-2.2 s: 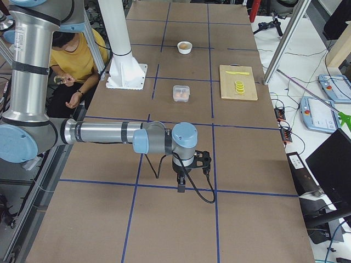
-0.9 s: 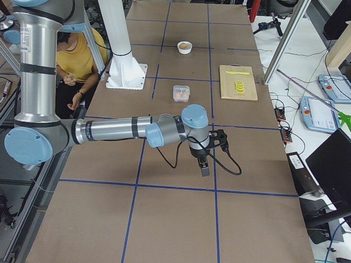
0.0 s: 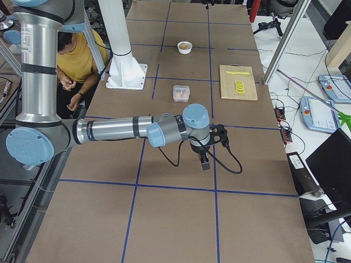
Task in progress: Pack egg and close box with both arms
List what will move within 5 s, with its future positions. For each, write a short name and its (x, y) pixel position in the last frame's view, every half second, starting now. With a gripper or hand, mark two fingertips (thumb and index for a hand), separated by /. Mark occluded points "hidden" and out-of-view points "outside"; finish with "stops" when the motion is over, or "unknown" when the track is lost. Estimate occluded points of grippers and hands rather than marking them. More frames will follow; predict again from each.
hand on the left: (72, 83)/(70, 89) (68, 75)/(69, 80) (65, 72)/(68, 76) (62, 73)/(66, 77) (63, 74)/(65, 77) (65, 73)/(67, 76) (67, 72)/(70, 76) (71, 75)/(73, 79) (74, 78)/(76, 82) (67, 74)/(69, 78) (63, 73)/(65, 78)
robot's left gripper: (211, 7)/(206, 11) (200, 27)/(199, 30) (188, 37)/(188, 41) (186, 43)/(186, 47) (184, 45)/(185, 49) (183, 45)/(183, 49) (181, 46)/(181, 51) (180, 48)/(181, 52) stops

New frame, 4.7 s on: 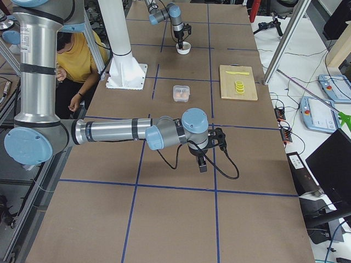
brown egg: (181, 47) (188, 46) (195, 44) (201, 44) (196, 54) (191, 66) (186, 78) (182, 86) (180, 87) stops
hand on the left: (63, 72)/(65, 76) (64, 74)/(65, 79) (64, 77)/(66, 83) (65, 80)/(66, 86) (70, 82)/(69, 88) (70, 87)/(67, 94) (68, 93)/(63, 100) (65, 97)/(61, 103) (63, 97)/(62, 101) stops
hand on the right: (69, 107)/(72, 112) (69, 107)/(72, 112) (69, 107)/(71, 112) (69, 107)/(71, 112) (68, 107)/(71, 112) (66, 106)/(68, 110) (64, 103)/(63, 108) (62, 100)/(60, 105) (62, 96)/(61, 103) stops
robot's left gripper: (181, 49)/(181, 53) (185, 46)/(185, 49) (195, 41)/(194, 44) (203, 46)/(200, 48) (200, 56)/(195, 57) (194, 70)/(189, 72) (189, 83)/(183, 85) (185, 88)/(179, 90) (183, 89)/(178, 91) (184, 88)/(176, 91) (187, 85)/(175, 88)

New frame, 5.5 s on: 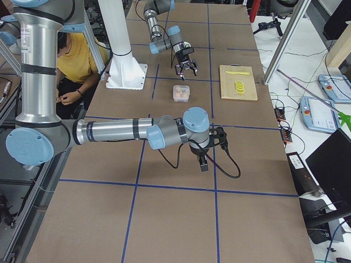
robot's left gripper: (195, 77)/(184, 81) (206, 56)/(197, 61) (219, 26)/(212, 33) (220, 1)/(214, 9) outside outside stops
robot's right gripper: (199, 149)/(204, 167) (199, 149)/(204, 167) (200, 148)/(204, 166) (201, 145)/(206, 162) (199, 131)/(199, 143) (190, 116)/(190, 118) (179, 107)/(178, 109) (176, 94)/(176, 94) (179, 82)/(179, 83) (184, 93)/(184, 94) (192, 115)/(192, 116)

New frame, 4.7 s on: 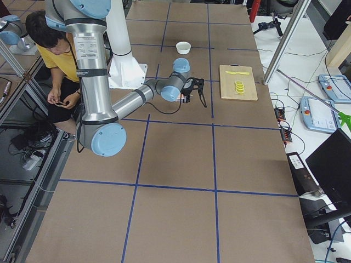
hand on the left: (58, 100)/(54, 104) outside outside (60, 96)/(61, 100) (61, 96)/(60, 100) (61, 97)/(60, 101) (61, 97)/(60, 101) (62, 97)/(60, 101) (62, 97)/(61, 101) stops
robot's right gripper: (188, 101)/(188, 102) (195, 130)/(195, 132) (196, 159)/(196, 163) (193, 165)/(195, 176) (189, 165)/(191, 184) stops

